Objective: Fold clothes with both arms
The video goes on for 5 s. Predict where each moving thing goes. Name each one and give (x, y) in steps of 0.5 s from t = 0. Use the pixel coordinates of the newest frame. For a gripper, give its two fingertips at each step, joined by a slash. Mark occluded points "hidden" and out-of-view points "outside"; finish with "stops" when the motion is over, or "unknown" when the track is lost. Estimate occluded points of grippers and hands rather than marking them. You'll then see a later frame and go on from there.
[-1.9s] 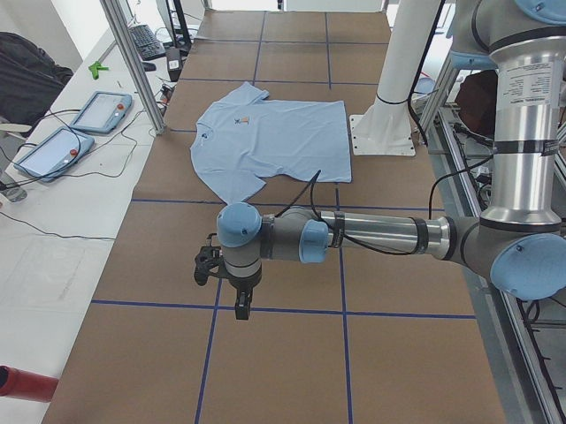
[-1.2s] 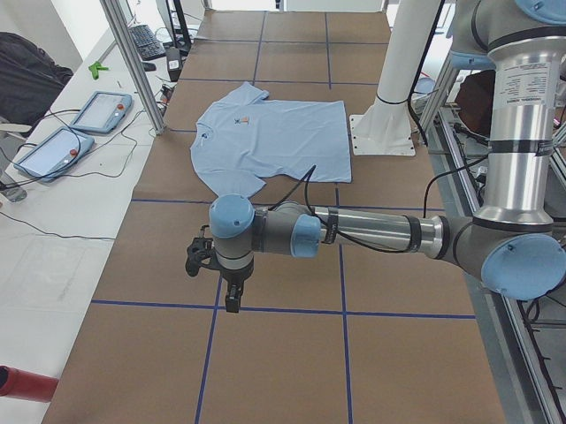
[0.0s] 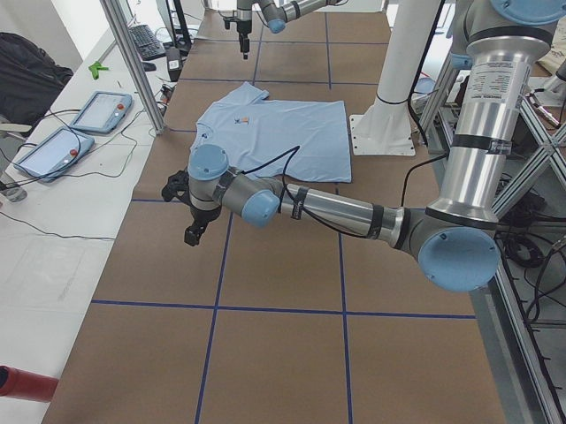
robot's left gripper: (196, 242)/(213, 218) (196, 241)/(212, 217) (196, 240)/(212, 216) (196, 240)/(212, 216) (196, 240)/(212, 216) (197, 240)/(212, 216) (197, 241)/(213, 217) (196, 240)/(212, 216) (195, 238)/(211, 215) (194, 237)/(209, 213) (191, 223)/(203, 198)
robot's right gripper: (247, 59)/(244, 52) (244, 84)/(243, 75) (248, 89)/(247, 81) (248, 89)/(247, 82) (247, 88)/(247, 85) (246, 86)/(246, 85) (243, 91)/(243, 91) (225, 108)/(225, 108) (221, 118)/(221, 117) (221, 123)/(222, 115) (223, 114)/(226, 103)

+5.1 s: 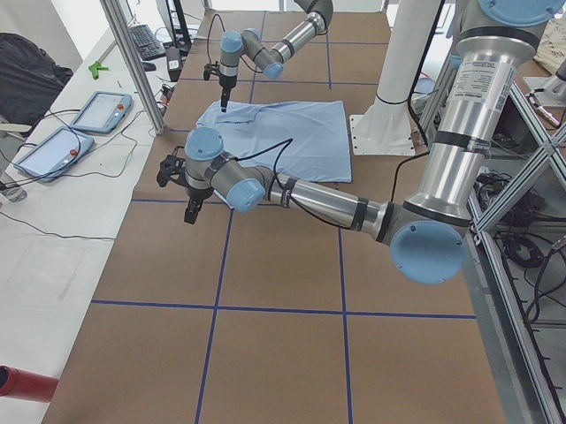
robot's left gripper: (193, 220)/(203, 196) (211, 204)/(213, 183) (227, 199)/(225, 180) (231, 204)/(229, 187) (231, 210)/(229, 195) (231, 211)/(229, 199) (229, 203)/(229, 201) (226, 198)/(226, 197) (220, 179)/(220, 179) (240, 156)/(240, 155) (219, 149)/(219, 149)
robot's right gripper: (225, 112)/(228, 100) (243, 89)/(245, 77) (255, 76)/(255, 64) stops

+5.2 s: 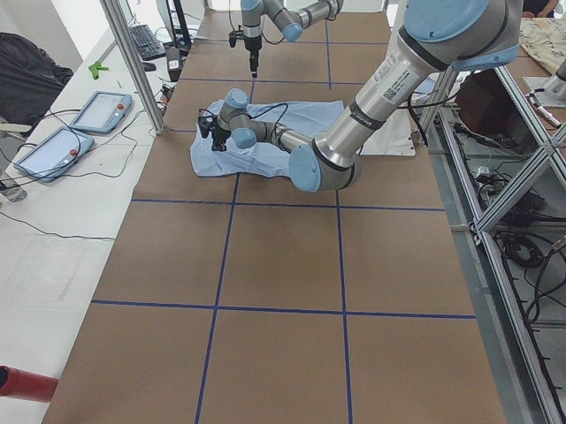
robot's left gripper: (215, 150)/(215, 149) (215, 150)/(213, 138) (230, 154)/(229, 137) (253, 158)/(253, 139) (267, 161)/(267, 142) (273, 157)/(274, 137) (278, 153)/(278, 133) (278, 154)/(279, 133) (278, 154)/(278, 134) (279, 155)/(279, 134) (307, 162)/(301, 143)
robot's right gripper: (256, 78)/(257, 68) (256, 79)/(258, 68) (259, 80)/(260, 69) (283, 91)/(285, 81) (316, 104)/(318, 95) (334, 105)/(336, 96) (338, 108)/(339, 97) (338, 108)/(339, 99) (339, 107)/(339, 103) (339, 104)/(339, 104) (338, 99)/(338, 99)

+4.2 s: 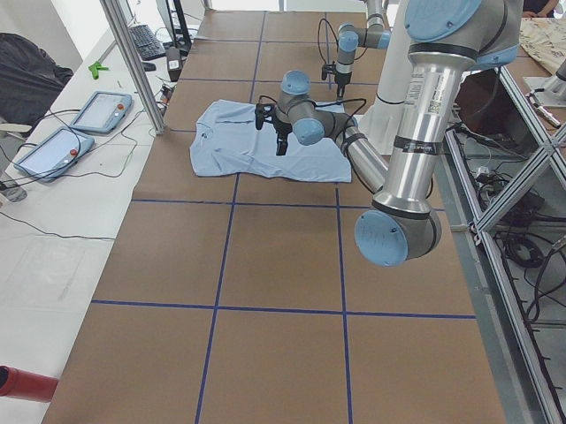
light blue T-shirt: (269, 140) (269, 140) (270, 140) (270, 139) (270, 139) (270, 139) (271, 138) (272, 136) (273, 135) (284, 133) (294, 132)
robot's left gripper: (278, 155)/(278, 134) (286, 156)/(284, 136) (326, 167)/(318, 150) (342, 179)/(334, 163) (348, 184)/(340, 169) (349, 185)/(342, 173) (346, 182)/(344, 178) (346, 174)/(346, 174) (351, 159)/(351, 159) (371, 142)/(371, 142) (370, 136)/(370, 135)
robot's right gripper: (339, 105)/(339, 105) (339, 101)/(339, 101) (338, 99)/(338, 98) (337, 99)/(337, 98) (337, 98)/(337, 98) (336, 98)/(336, 98) (335, 97)/(335, 97) (333, 95)/(333, 95) (339, 86)/(339, 86) (357, 72)/(357, 72) (350, 68)/(350, 68)

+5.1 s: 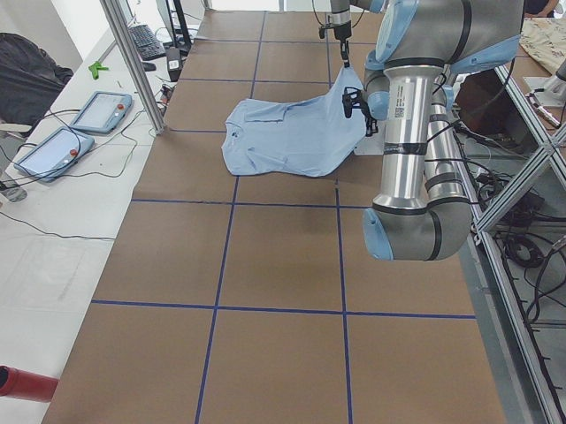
light blue T-shirt: (295, 132) (286, 133) (277, 134) (269, 134) (267, 134) stops
robot's left gripper: (368, 136)/(368, 136) (336, 141)/(336, 140) (298, 140)/(298, 140) (264, 147)/(264, 147) (245, 158)/(245, 158) (238, 163)/(238, 162) (237, 163)/(237, 158) (236, 164)/(235, 149) (238, 157)/(236, 141) (240, 152)/(238, 136) (240, 151)/(238, 134)
robot's right gripper: (348, 68)/(348, 68) (321, 67)/(321, 67) (292, 70)/(292, 69) (269, 72)/(269, 72) (248, 84)/(248, 84) (241, 88)/(241, 88) (239, 89)/(240, 89) (241, 89)/(247, 83) (272, 95)/(277, 87) (294, 105)/(297, 97) (297, 106)/(299, 100)

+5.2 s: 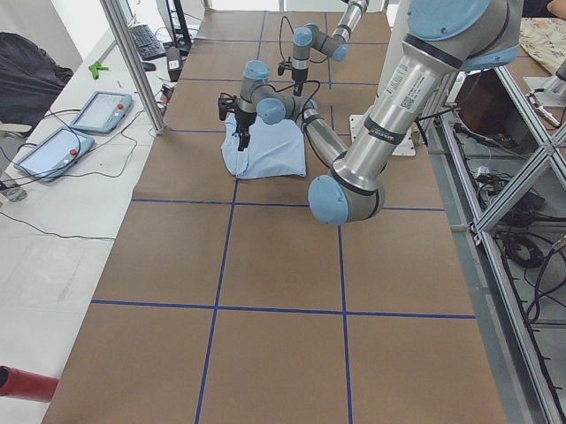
light blue T-shirt: (264, 137) (265, 136) (274, 132) (287, 127) (299, 122) stops
robot's left gripper: (240, 150)/(238, 134) (241, 149)/(239, 133) (241, 149)/(239, 132) (242, 148)/(239, 131) (249, 144)/(247, 127) (294, 147)/(285, 131) (326, 157)/(313, 144) (326, 160)/(315, 149) (323, 163)/(313, 153) stops
robot's right gripper: (297, 105)/(299, 101) (298, 103)/(299, 102) (305, 96)/(305, 96) (334, 93)/(334, 93) (350, 94)/(351, 90) (322, 86)/(326, 79) (304, 79)/(309, 74) stops

